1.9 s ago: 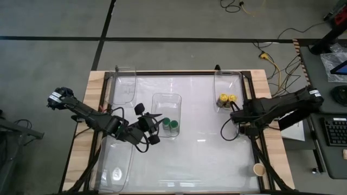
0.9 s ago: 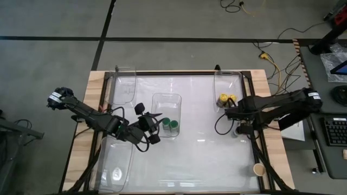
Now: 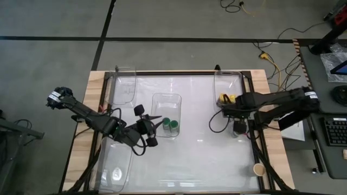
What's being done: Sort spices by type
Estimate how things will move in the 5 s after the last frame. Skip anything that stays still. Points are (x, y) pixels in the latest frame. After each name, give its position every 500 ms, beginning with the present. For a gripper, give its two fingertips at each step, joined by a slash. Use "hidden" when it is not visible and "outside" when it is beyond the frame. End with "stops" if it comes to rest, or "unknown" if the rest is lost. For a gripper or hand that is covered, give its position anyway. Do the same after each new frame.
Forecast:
spice jar with tan lid: hidden hidden hidden (196, 136) (194, 141) (192, 145) stops
robot's left gripper: (162, 117)/(164, 120) (161, 117)/(163, 120) (160, 125)/(161, 129) (157, 129)/(158, 133) (157, 127)/(158, 130) (157, 126)/(158, 130) (159, 121)/(160, 125) (177, 128)/(178, 132) (195, 133)/(194, 144) (197, 135)/(196, 150) (197, 137)/(195, 151)
robot's right gripper: (238, 123)/(239, 113) (219, 129)/(220, 119) (206, 136)/(199, 128) (202, 135)/(192, 132) (201, 142)/(191, 142) (198, 145)/(187, 146) (201, 150)/(188, 149) (208, 150)/(198, 141) (217, 147)/(216, 132) (221, 143)/(223, 129) (219, 142)/(221, 128)

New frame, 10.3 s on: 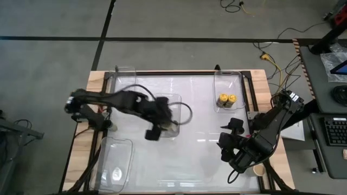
spice jar with tan lid: (170, 127) (133, 98) (126, 93) (123, 91) (126, 93) (127, 94) stops
robot's left gripper: (170, 118)/(167, 129) (132, 92)/(133, 102) (121, 87)/(123, 96) (122, 85)/(125, 93) (124, 87)/(126, 95) (125, 89)/(127, 97) (127, 89)/(127, 97) (129, 90)/(129, 98) (129, 91)/(129, 99) (128, 90)/(129, 99) (129, 87)/(130, 96)
robot's right gripper: (217, 142)/(221, 128) (211, 132)/(217, 119) (204, 128)/(211, 115) (204, 128)/(211, 115) (206, 131)/(212, 118) stops

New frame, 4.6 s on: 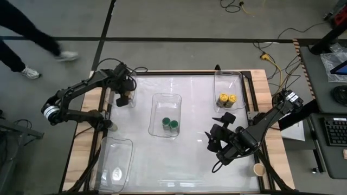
robot's left gripper: (128, 90)/(129, 99) (129, 87)/(131, 96) (137, 77)/(139, 87) (156, 96)/(154, 107) (173, 121)/(170, 134) (182, 132)/(180, 144) (192, 137)/(190, 149) (193, 139)/(191, 151) stops
robot's right gripper: (206, 131)/(212, 119) (205, 131)/(212, 119) (205, 130)/(212, 117) (205, 128)/(211, 115) (213, 150)/(213, 135) (233, 162)/(233, 147) (253, 172)/(251, 156) (258, 175)/(256, 159) (260, 179)/(258, 163) (260, 179)/(257, 164) (257, 178)/(255, 167)

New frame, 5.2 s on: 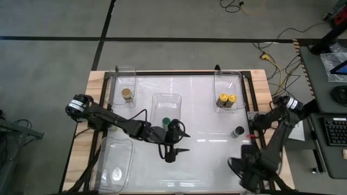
spice jar with tan lid: hidden hidden hidden (200, 130) (198, 132) (197, 132) (197, 132) (193, 134) (192, 135) hidden hidden
robot's left gripper: (191, 137)/(190, 149) (179, 129)/(180, 141) (163, 121)/(163, 132) (162, 119)/(163, 131) (161, 130)/(160, 142) (162, 136)/(160, 148) (168, 132)/(168, 145) (176, 125)/(179, 137) (192, 132)/(191, 144) (197, 130)/(195, 143) (197, 129)/(195, 142)
robot's right gripper: (245, 175)/(245, 163) (212, 145)/(216, 136) (199, 127)/(206, 122) (196, 131)/(204, 127) (191, 132)/(203, 127) (210, 127)/(218, 116) (208, 125)/(213, 113) (198, 136)/(202, 123) (202, 142)/(205, 128) (208, 146)/(211, 132) (211, 148)/(214, 134)

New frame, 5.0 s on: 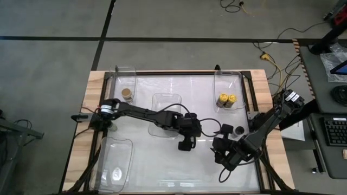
spice jar with tan lid: hidden hidden (192, 135) (192, 135) (192, 135) (188, 142) (183, 149) (166, 140) (142, 120) (117, 100) (112, 93)
robot's left gripper: (197, 129)/(195, 142) (196, 128)/(191, 141) (197, 127)/(191, 139) (196, 127)/(191, 137) (198, 127)/(192, 138) (197, 129)/(193, 138) (194, 146)/(189, 157) (169, 125)/(166, 136) (126, 99)/(127, 109) (112, 90)/(113, 100) (111, 85)/(113, 94)
robot's right gripper: (211, 148)/(214, 134) (211, 148)/(214, 134) (210, 148)/(215, 135) (210, 148)/(215, 135) (210, 148)/(214, 135) (210, 148)/(214, 134) (209, 145)/(213, 132) (208, 144)/(212, 130) (202, 136)/(209, 123) (191, 132)/(198, 119) (191, 131)/(198, 118)

